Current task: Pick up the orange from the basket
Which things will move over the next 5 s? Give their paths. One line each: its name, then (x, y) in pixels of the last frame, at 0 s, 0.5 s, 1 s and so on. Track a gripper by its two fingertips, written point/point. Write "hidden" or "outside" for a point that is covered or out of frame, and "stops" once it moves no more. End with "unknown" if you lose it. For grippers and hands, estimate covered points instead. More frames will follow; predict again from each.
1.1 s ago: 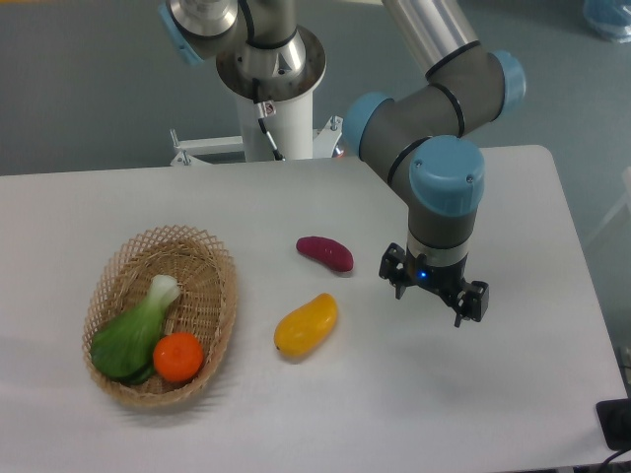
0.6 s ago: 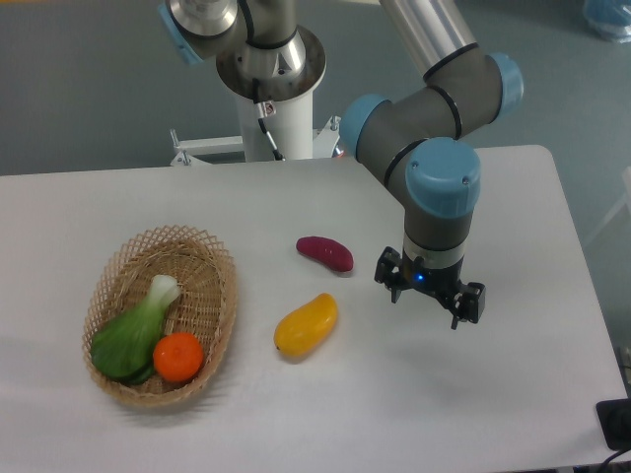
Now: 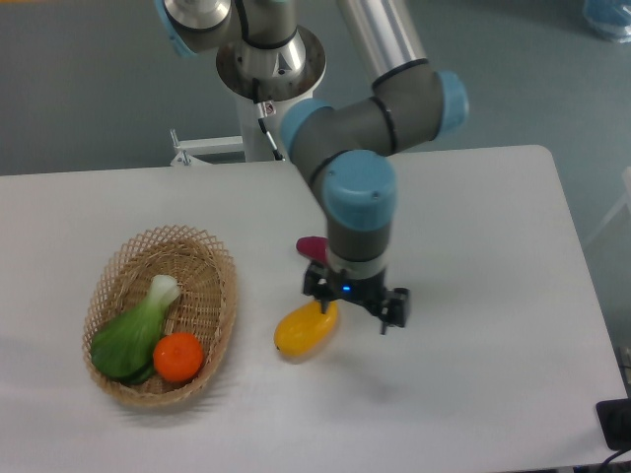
orange: (178, 357) (178, 357) (178, 357) (178, 357) (178, 357) (178, 357) (176, 357) (195, 355) (249, 346) (326, 331) (369, 322)
gripper: (391, 330)/(335, 311) (305, 336)/(253, 317) (249, 371)/(202, 345) (216, 378)/(188, 338) (190, 375)/(176, 328) (183, 376)/(172, 329) (184, 376)/(175, 342) (178, 368)/(169, 340) (264, 356)/(244, 333) (359, 340)/(330, 322) (390, 325)/(359, 309)

